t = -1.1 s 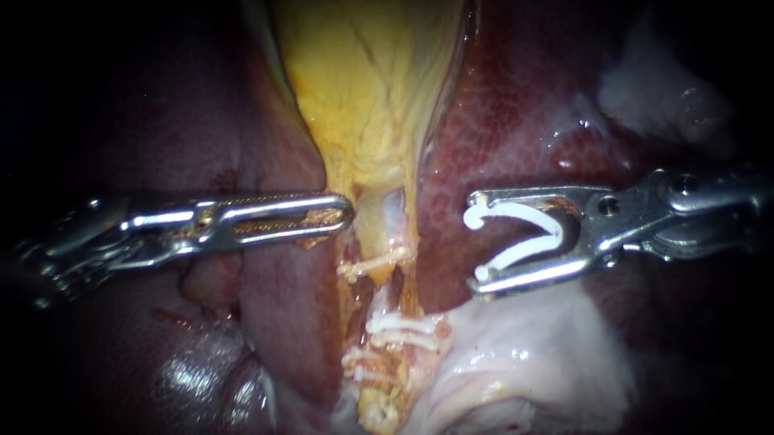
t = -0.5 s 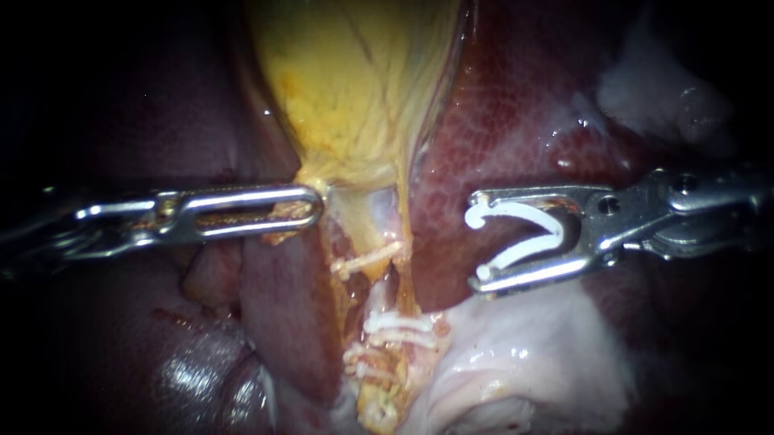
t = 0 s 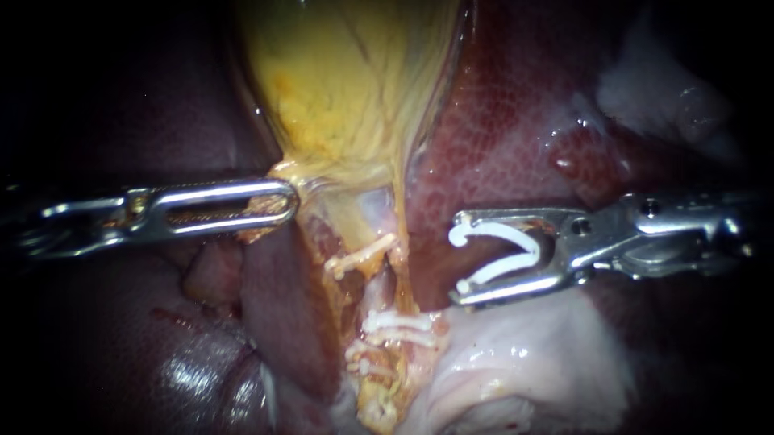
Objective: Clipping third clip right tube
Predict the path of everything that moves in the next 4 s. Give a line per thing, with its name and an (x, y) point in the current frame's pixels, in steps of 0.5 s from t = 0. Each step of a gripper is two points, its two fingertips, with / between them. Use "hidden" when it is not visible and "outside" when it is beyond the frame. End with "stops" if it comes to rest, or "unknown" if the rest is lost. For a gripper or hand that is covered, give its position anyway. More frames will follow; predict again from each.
white surgical clip: (496, 251) (456, 274) (444, 271) (418, 275) (397, 293) (379, 295) (372, 293) (366, 290) (359, 297)
yellow gallbladder: (350, 88) (346, 87) (342, 85) (338, 85) (333, 83) stops
left gripper: (296, 197)/(295, 207) (282, 193)/(281, 203) (267, 188)/(265, 198) (259, 182)/(258, 192) (250, 163)/(250, 173) (250, 155)/(249, 165) stops
right gripper: (455, 217)/(453, 298) (421, 248)/(417, 314) (409, 244)/(404, 308) (384, 248)/(381, 313) (364, 268)/(360, 331) (348, 273)/(342, 333) (340, 271)/(334, 328) (335, 269)/(329, 324) (325, 291)/(323, 314)

